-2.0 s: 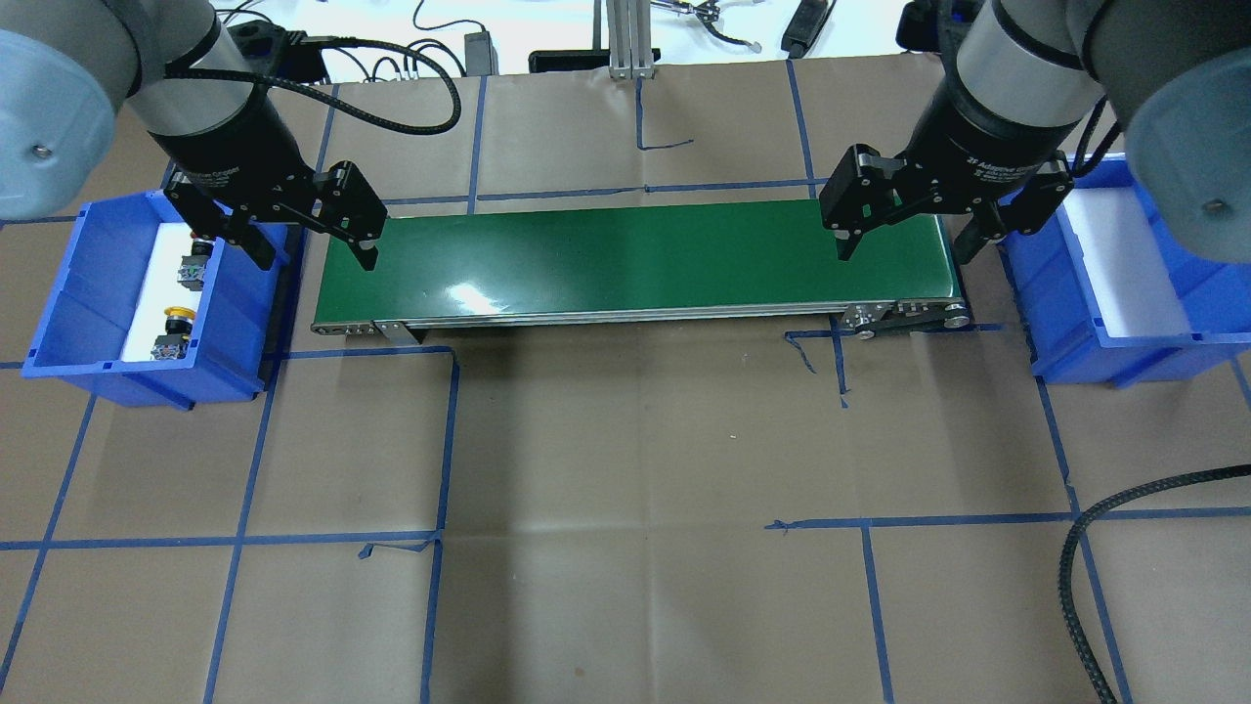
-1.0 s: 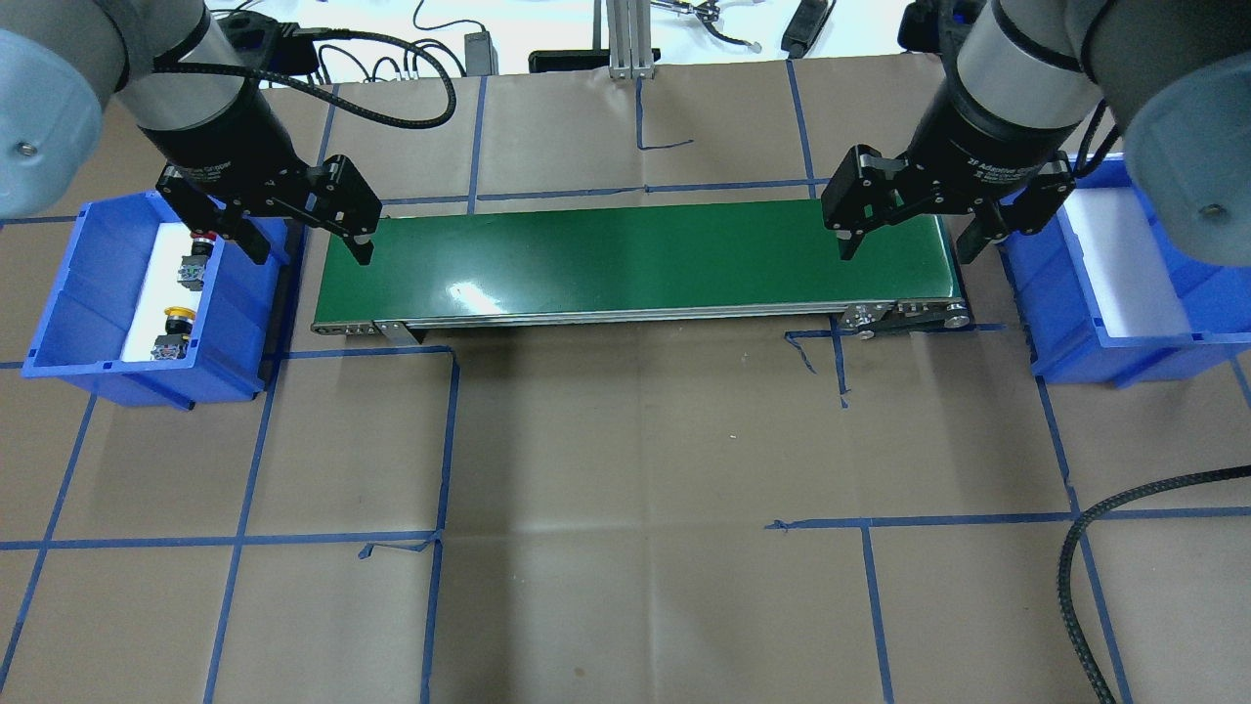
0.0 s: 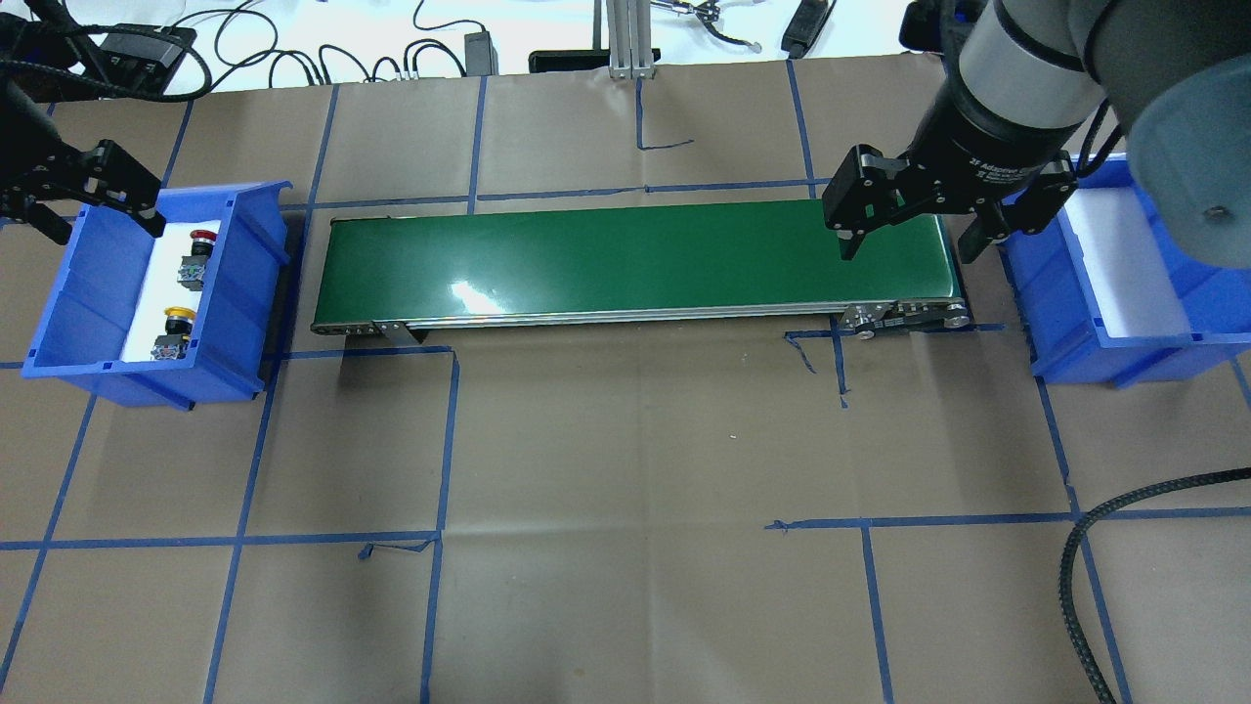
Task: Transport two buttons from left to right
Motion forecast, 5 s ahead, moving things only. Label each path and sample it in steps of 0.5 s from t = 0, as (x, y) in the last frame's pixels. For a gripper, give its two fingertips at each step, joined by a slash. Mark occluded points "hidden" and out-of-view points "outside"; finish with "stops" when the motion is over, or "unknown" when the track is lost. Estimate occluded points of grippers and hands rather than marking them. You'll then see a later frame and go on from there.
yellow-capped push button: (172, 332) (172, 332) (172, 332) (172, 332) (172, 332) (172, 332) (146, 319) (88, 290) (105, 261) (227, 230) (332, 222)
robot's left gripper: (78, 236)/(163, 229) (28, 263)/(107, 257) (65, 281)/(137, 276) (115, 309)/(181, 308) (145, 333)/(207, 334) (154, 340)/(202, 340) (157, 331)/(185, 331) (106, 301)/(135, 301) (57, 245)/(89, 245) (179, 206)/(213, 207) (327, 220)/(360, 221)

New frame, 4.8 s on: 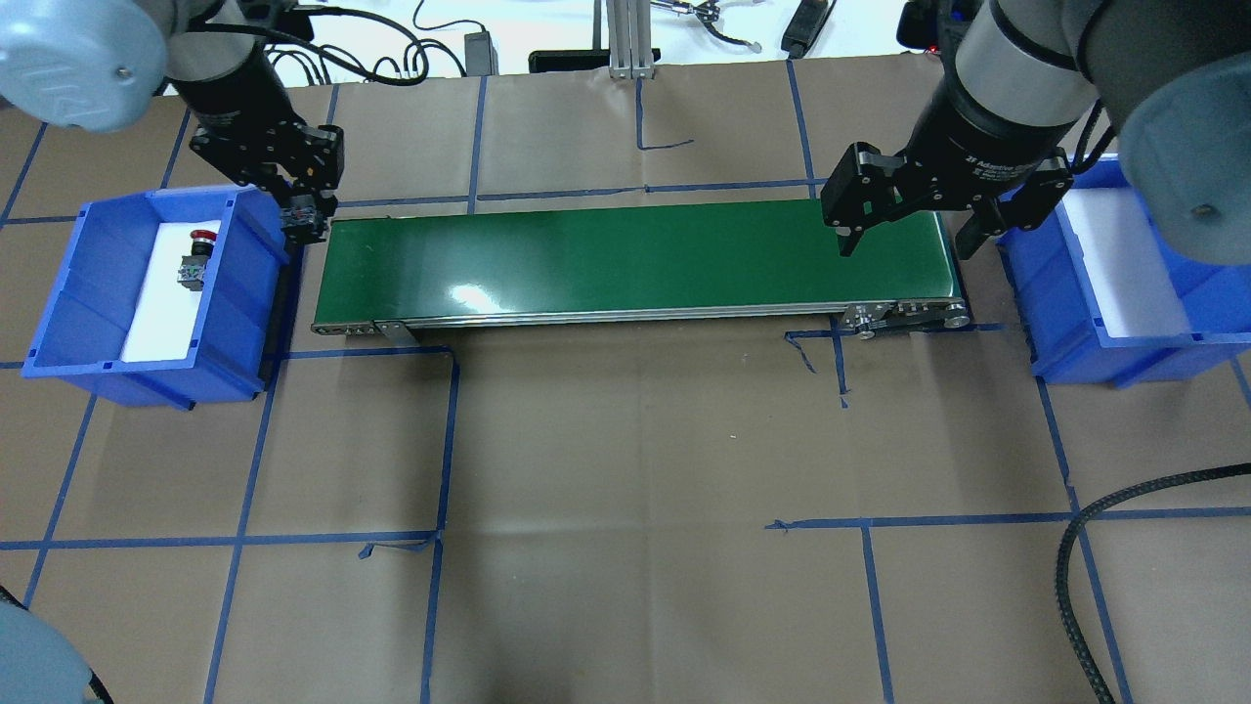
yellow-capped push button: (303, 211) (375, 237) (402, 244) (420, 252) (439, 250) (458, 249) (477, 248) (495, 247) (513, 246) (529, 246) (547, 245)
robot's left gripper: (287, 207)/(321, 208) (365, 234)/(396, 235) (390, 240)/(419, 241) (388, 243)/(436, 245) (358, 213)/(428, 214) (301, 180)/(382, 180) (188, 162)/(269, 163) (56, 203)/(132, 204) (51, 224)/(121, 223) (96, 240)/(161, 240) (134, 266)/(196, 267)

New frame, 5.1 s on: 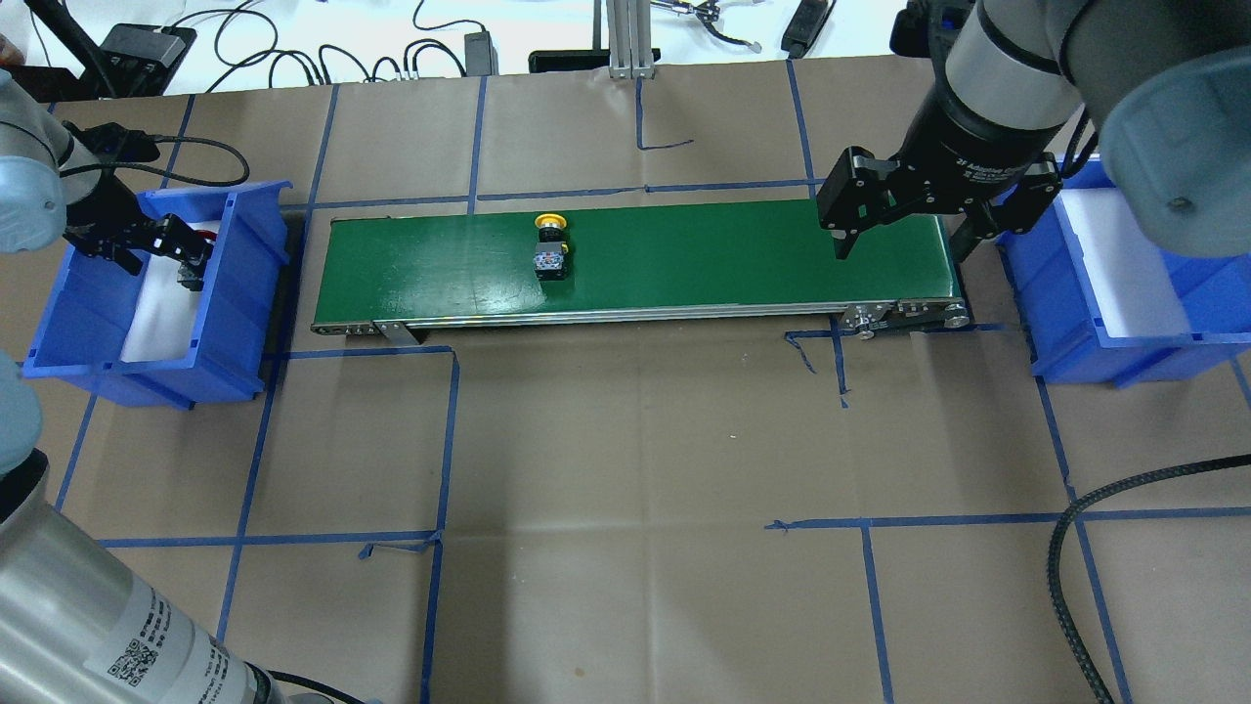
yellow-capped push button: (551, 244) (569, 244) (586, 243) (603, 242) (618, 241) (636, 240) (654, 239) (670, 239) (689, 237) (706, 237) (725, 237)
red-capped push button: (197, 260) (197, 260) (192, 258) (179, 242) (119, 209) (68, 189) (157, 181) (279, 186) (342, 218) (380, 239) (391, 249)
robot's left gripper: (140, 269)/(201, 270) (157, 267)/(217, 269) (170, 265)/(209, 267) (169, 251)/(195, 252) (107, 220)/(137, 221) (52, 203)/(86, 202) (131, 193)/(166, 191) (265, 193)/(299, 191) (340, 229)/(372, 227) (366, 247)/(396, 246) (373, 256)/(404, 254)
robot's right gripper: (843, 249)/(948, 254) (842, 251)/(948, 256) (842, 254)/(947, 259) (842, 257)/(946, 261) (842, 256)/(946, 260) (842, 257)/(946, 260) (839, 256)/(942, 259) (822, 244)/(915, 247) (800, 234)/(883, 236) (787, 244)/(864, 247) (781, 237)/(855, 240)

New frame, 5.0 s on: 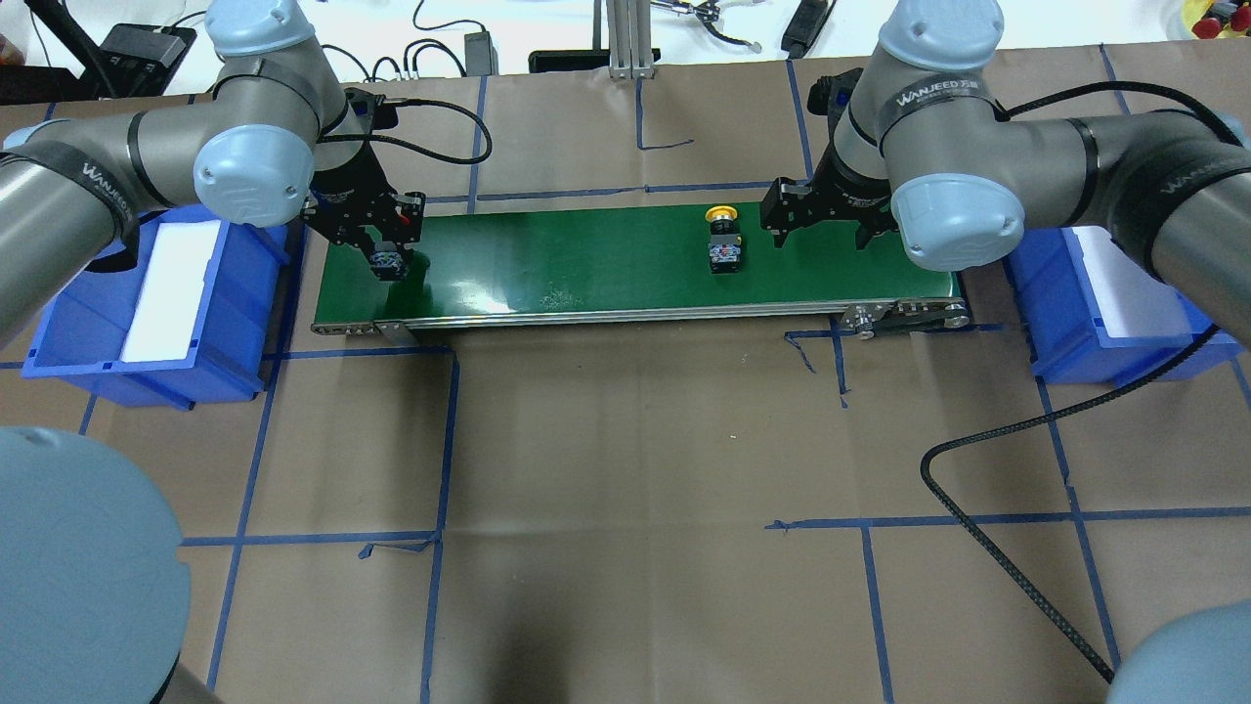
yellow-capped push button: (723, 237) (741, 236) (759, 235) (776, 235) (794, 234) (811, 231) (902, 189) (1070, 184) (1176, 220) (1167, 273) (1138, 298)
red-capped push button: (389, 248) (413, 254) (431, 254) (449, 254) (467, 254) (486, 252) (504, 252) (521, 251) (538, 250) (557, 250) (574, 248)
robot's left gripper: (373, 256)/(403, 254) (348, 240)/(413, 235) (313, 225)/(390, 220) (287, 240)/(379, 236) (278, 251)/(372, 254) (266, 246)/(358, 251) (261, 240)/(354, 244) (260, 237)/(354, 240) (262, 241)/(355, 244) stops
robot's right gripper: (781, 238)/(856, 241) (778, 224)/(851, 227) (774, 228)/(846, 231) (763, 227)/(833, 232) (762, 242)/(830, 246) (787, 250)/(829, 251) (877, 206)/(912, 205) (1048, 189)/(1088, 185) (1171, 243)/(1210, 238) (1150, 297)/(1184, 292) (1122, 322)/(1155, 318)

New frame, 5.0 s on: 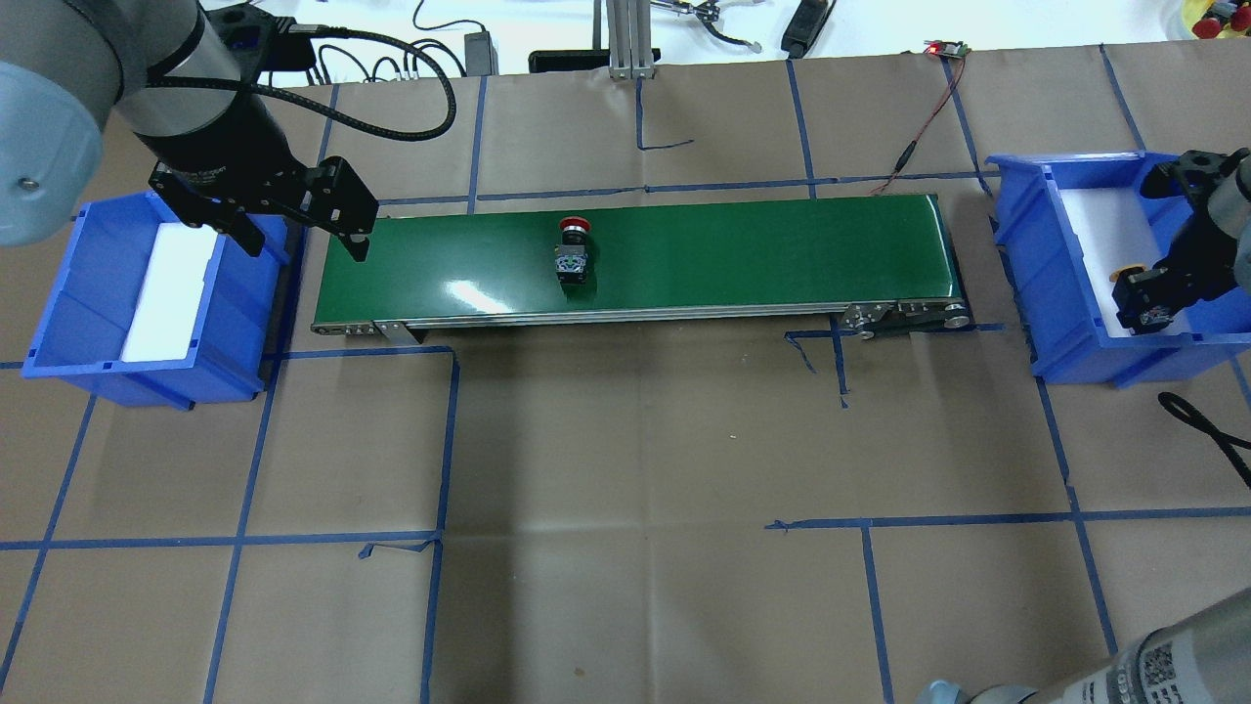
red-capped push button: (573, 248) (591, 248) (611, 246) (630, 245) (649, 244) (668, 243) (687, 242) (704, 242) (721, 241) (739, 241) (757, 241)
robot's right gripper: (1124, 320)/(1157, 315) (1114, 330)/(1147, 326) (1103, 314)/(1172, 304) (1142, 209)/(1226, 195) (1022, 115)/(1118, 107) (827, 136)/(919, 132) (793, 184)/(875, 181) (767, 215)/(842, 216) (756, 217)/(828, 220) (746, 218)/(817, 222) (744, 224)/(814, 228)

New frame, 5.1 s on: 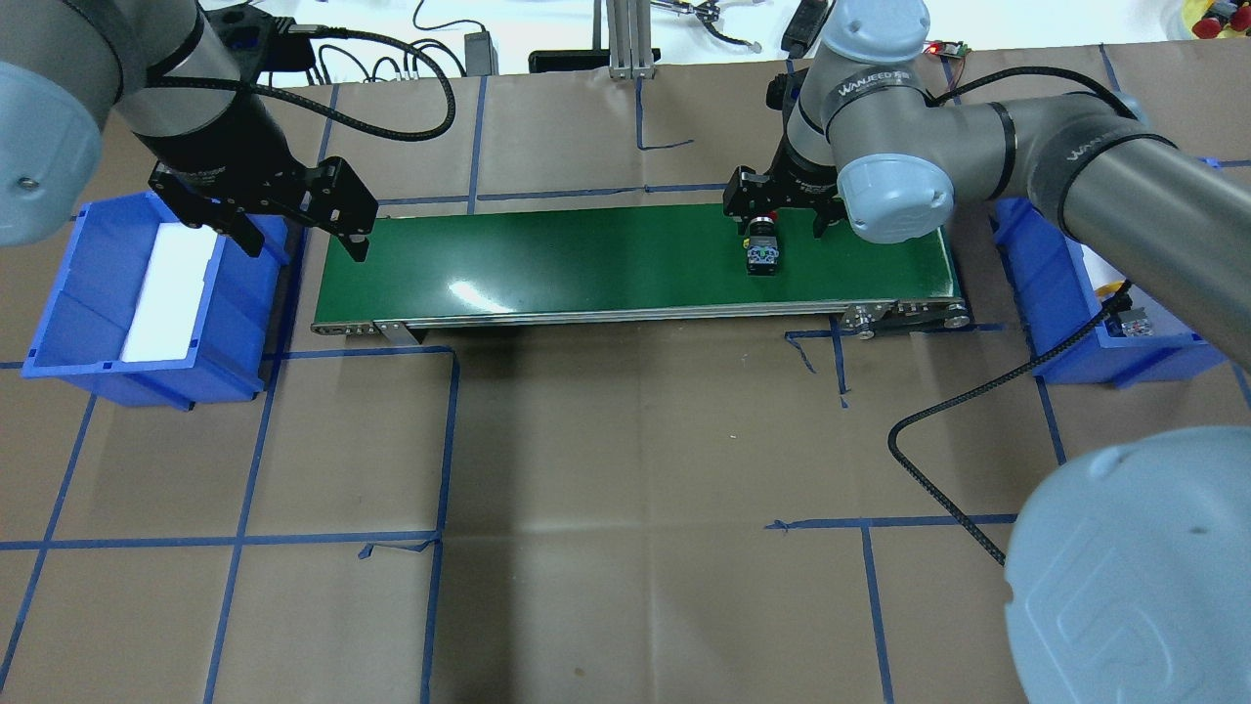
red-capped push button: (760, 241) (780, 240) (823, 227) (947, 179) (1125, 122) (1143, 150) (1125, 179) (1107, 208) (1096, 226) stops
robot's right gripper: (744, 226)/(814, 230) (751, 239)/(812, 241) (791, 241)/(823, 241) (929, 180)/(965, 179) (1108, 120)/(1146, 113) (1124, 161)/(1153, 154) (1088, 208)/(1114, 201) (1077, 233)/(1103, 227) (1078, 236)/(1115, 226) (1092, 209)/(1157, 192) (1119, 166)/(1206, 162)

